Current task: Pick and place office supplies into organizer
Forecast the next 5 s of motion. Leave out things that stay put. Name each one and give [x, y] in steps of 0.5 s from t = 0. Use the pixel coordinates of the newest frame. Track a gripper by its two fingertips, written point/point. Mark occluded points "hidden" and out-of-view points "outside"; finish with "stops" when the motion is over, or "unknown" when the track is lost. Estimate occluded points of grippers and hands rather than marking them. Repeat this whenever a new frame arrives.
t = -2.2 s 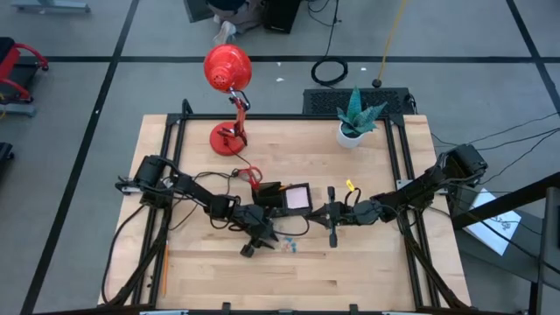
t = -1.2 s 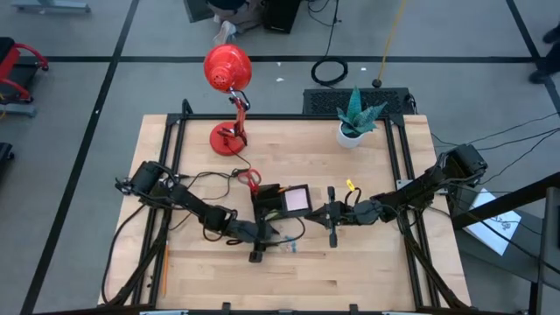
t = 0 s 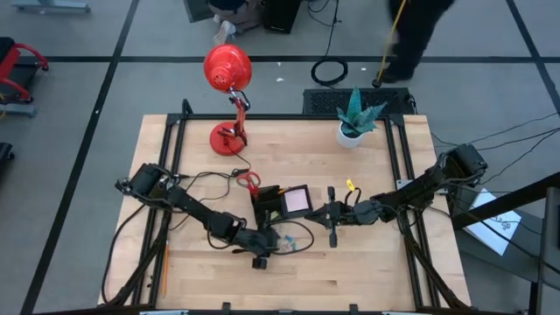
green binder clip: [278, 246] [279, 246] hidden hidden hidden [269, 233] hidden hidden [265, 208] stops
robot's left gripper: [281, 237]/[280, 248] [281, 238]/[280, 249] [281, 238]/[280, 249] [281, 244]/[281, 247] [278, 234]/[277, 237] [270, 220]/[270, 223] [271, 214]/[271, 218] [268, 208]/[268, 216] [269, 224]/[268, 233] [243, 236]/[243, 237] [235, 231]/[235, 233]
robot's right gripper: [303, 216]/[303, 216] [303, 216]/[303, 216] [303, 216]/[303, 216] [303, 216]/[303, 216] [303, 216]/[303, 216] [303, 216]/[303, 216] [303, 216]/[303, 216] [303, 216]/[303, 216] [304, 216]/[304, 216] [304, 228]/[304, 227] [294, 248]/[293, 238]

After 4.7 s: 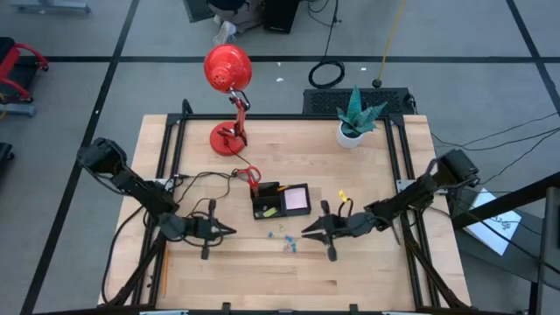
robot's right gripper: [301, 234]/[300, 231] [291, 261]/[290, 249] [293, 259]/[293, 249] [294, 254]/[294, 245] [291, 251]/[291, 242] [292, 249]/[293, 239] [291, 255]/[291, 246] [291, 256]/[292, 247] [292, 251]/[293, 246] [289, 247]/[289, 243] [294, 263]/[292, 252]

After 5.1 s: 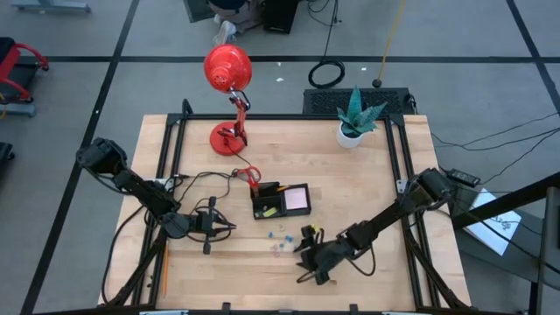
teal binder clip: hidden [293, 247] [293, 247] [293, 247] [293, 246] [292, 244] [282, 237] [268, 219] [264, 210] stops
robot's right gripper: [295, 263]/[292, 252] [296, 259]/[291, 248] [296, 256]/[289, 245] [299, 255]/[292, 245] [301, 252]/[296, 245] [297, 250]/[295, 247] [284, 241]/[283, 238] [268, 221]/[268, 217] [267, 209]/[267, 205] [268, 207]/[268, 203] [268, 210]/[269, 201]

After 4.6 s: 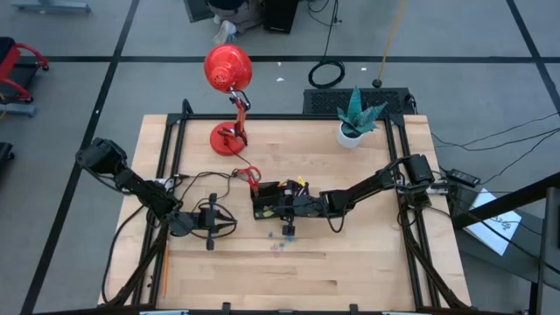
robot's right gripper: [268, 208]/[269, 203] [268, 210]/[269, 201] [267, 217]/[268, 211] [282, 242]/[282, 241] [286, 244]/[286, 237] [288, 244]/[291, 234] [289, 244]/[291, 235] [288, 243]/[290, 234] [289, 244]/[292, 235] [291, 244]/[294, 235] [294, 244]/[296, 237]

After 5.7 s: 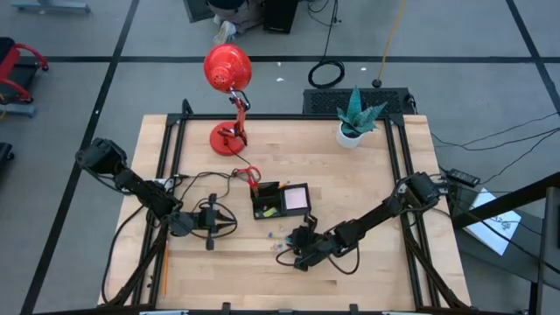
blue binder clip: [289, 241] [291, 242] [292, 240] [293, 238] [283, 230] [270, 220] [265, 215] [265, 212] stops
robot's right gripper: [298, 243]/[299, 237] [301, 242]/[302, 237] [300, 242]/[301, 239] [293, 239]/[294, 236] [277, 227]/[277, 224] [265, 216]/[266, 213] [265, 212]/[265, 209] [266, 210]/[266, 207] [266, 211]/[267, 207] [266, 212]/[267, 205] [274, 197]/[274, 197]

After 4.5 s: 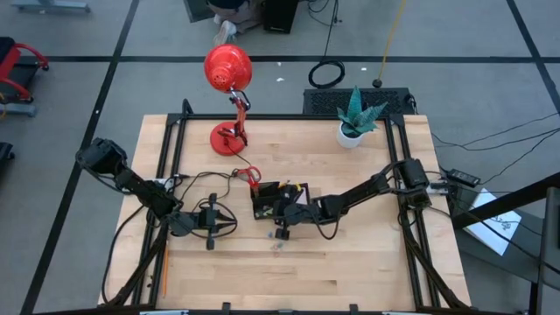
robot's left gripper: [238, 222]/[238, 224] [238, 222]/[237, 224] [238, 222]/[237, 224] [238, 222]/[237, 224] [238, 222]/[238, 223] [238, 222]/[238, 223] [237, 225]/[237, 227] [238, 230]/[238, 232] [244, 233]/[243, 235] [225, 209]/[225, 210] [209, 202]/[209, 202]
robot's right gripper: [266, 212]/[267, 205] [274, 197]/[274, 197] [301, 167]/[301, 167] [305, 172]/[305, 172] [303, 177]/[303, 177] [301, 183]/[301, 183] [304, 177]/[304, 177] [317, 198]/[317, 198] [332, 197]/[332, 197] [343, 192]/[343, 192] [348, 196]/[348, 196]

